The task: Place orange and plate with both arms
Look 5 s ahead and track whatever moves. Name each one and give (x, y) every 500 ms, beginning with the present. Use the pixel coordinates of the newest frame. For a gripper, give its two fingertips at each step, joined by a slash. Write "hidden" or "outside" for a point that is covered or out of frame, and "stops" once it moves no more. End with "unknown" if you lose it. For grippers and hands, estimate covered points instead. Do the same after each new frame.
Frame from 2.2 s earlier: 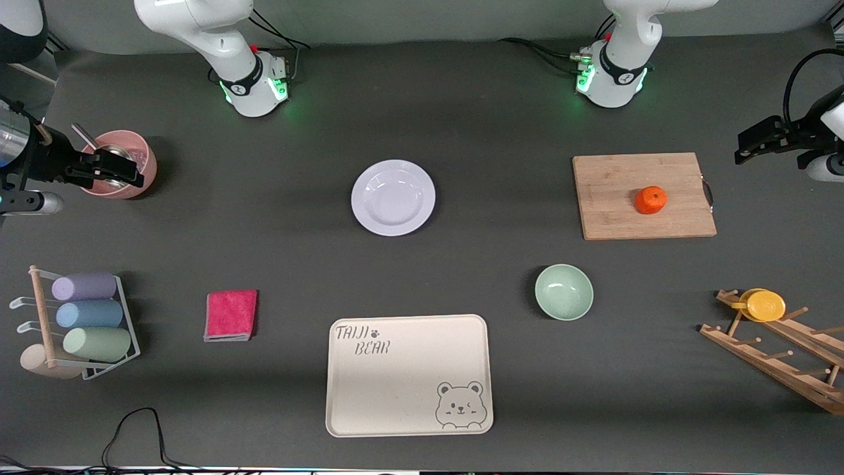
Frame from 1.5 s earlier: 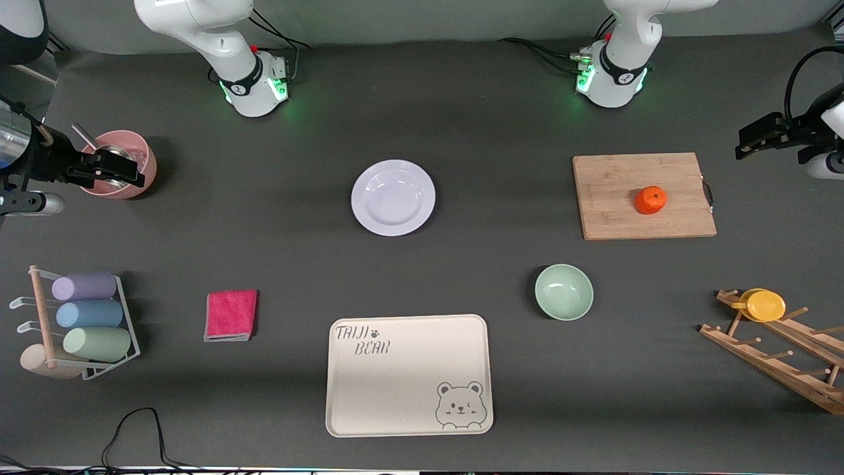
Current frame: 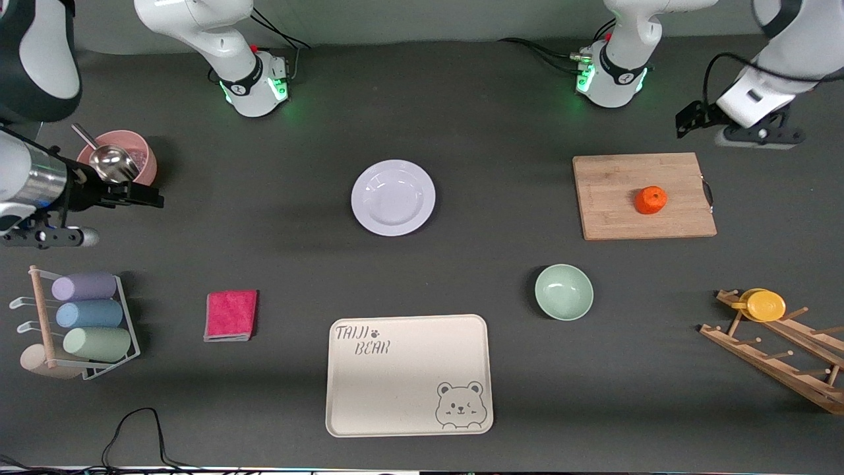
orange: (650, 199) (650, 199) (650, 199) (652, 201) (655, 204) (657, 199) (657, 181) (608, 167) (501, 159) (402, 153) (399, 181)
robot's left gripper: (681, 134)/(726, 136) (648, 172)/(686, 175) (638, 187)/(673, 190) (633, 195)/(667, 198) (637, 197)/(662, 199) (666, 193)/(694, 195) (705, 166)/(740, 166) (560, 159)/(593, 155) (430, 139)/(460, 133) (386, 151)/(412, 144) (385, 179)/(409, 173)
robot's right gripper: (116, 203)/(161, 203) (156, 233)/(194, 236) (160, 246)/(188, 257) (182, 258)/(210, 270) (196, 270)/(223, 282) (221, 274)/(247, 285) (241, 275)/(263, 285) (251, 274)/(270, 280) (262, 269)/(276, 273) (275, 266)/(282, 265) (277, 258)/(282, 254)

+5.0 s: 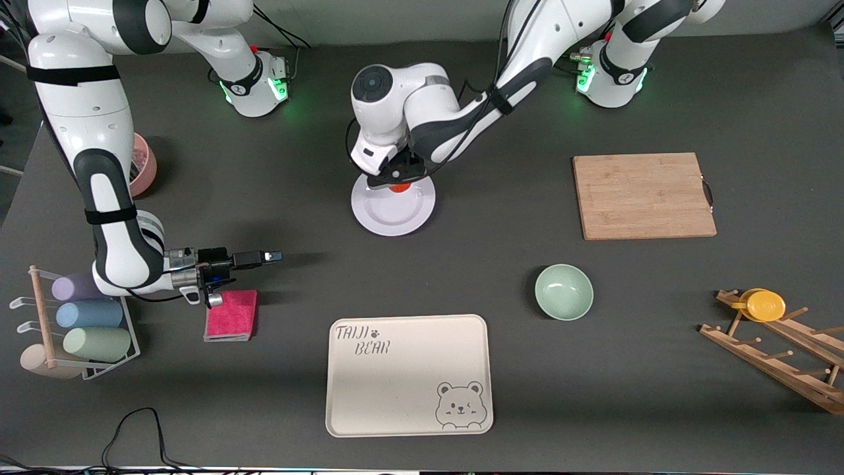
orange: (400, 181) (398, 189) (398, 199) stops
robot's left gripper: (384, 178)/(409, 172) (385, 184)/(408, 179) (385, 198)/(408, 192) (379, 199)/(409, 192) (388, 180)/(425, 171) (491, 173)/(540, 161) (622, 190)/(676, 179) (738, 185)/(795, 178) (733, 187)/(791, 186) stops
robot's right gripper: (277, 258)/(282, 255) (284, 250)/(287, 245) (287, 227)/(289, 220) (296, 214)/(298, 205) (309, 207)/(311, 199) (329, 205)/(333, 196) (339, 204)/(343, 195) (358, 201)/(363, 190) (357, 203)/(362, 191) (370, 201)/(375, 190) (376, 198)/(378, 193)

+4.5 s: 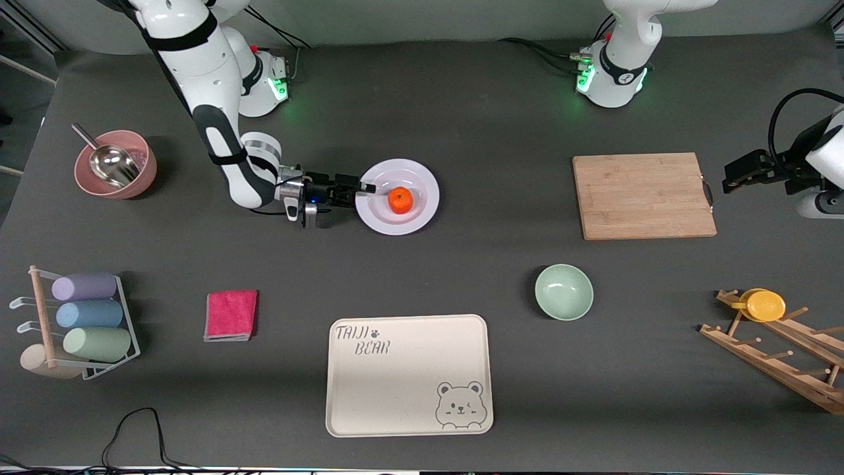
orange: (400, 199) (403, 201) (406, 203) (409, 205) (409, 218) (403, 239) (400, 270) (404, 313) (411, 349) (422, 371) (422, 374)
pale lavender plate: (397, 197) (400, 198) (402, 200) (405, 202) (405, 214) (399, 235) (396, 264) (400, 306) (407, 342) (418, 363) (420, 367)
robot's right gripper: (371, 201)/(376, 190) (376, 198)/(378, 193) (377, 196)/(377, 196) (375, 202)/(375, 202) (376, 214)/(376, 213) (364, 230)/(364, 230) (359, 258)/(360, 258) (356, 306)/(356, 306) (369, 341)/(369, 341) (385, 357)/(385, 357) (385, 361)/(386, 361)

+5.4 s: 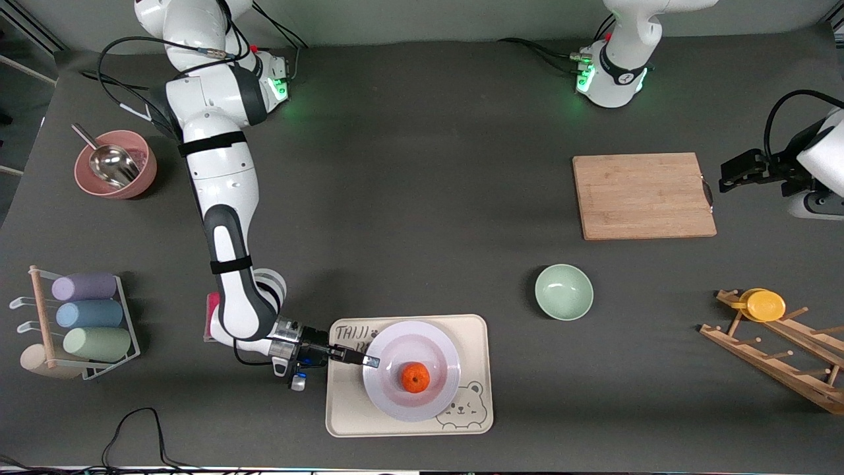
robot's right gripper: (378, 363)/(379, 363) (377, 363)/(379, 364) (369, 365)/(375, 367) (359, 367)/(367, 370) (330, 369)/(345, 371) (289, 349)/(312, 347) (223, 315)/(253, 311) (167, 281)/(204, 274) (124, 254)/(165, 247) (111, 235)/(161, 230) (104, 208)/(154, 201)

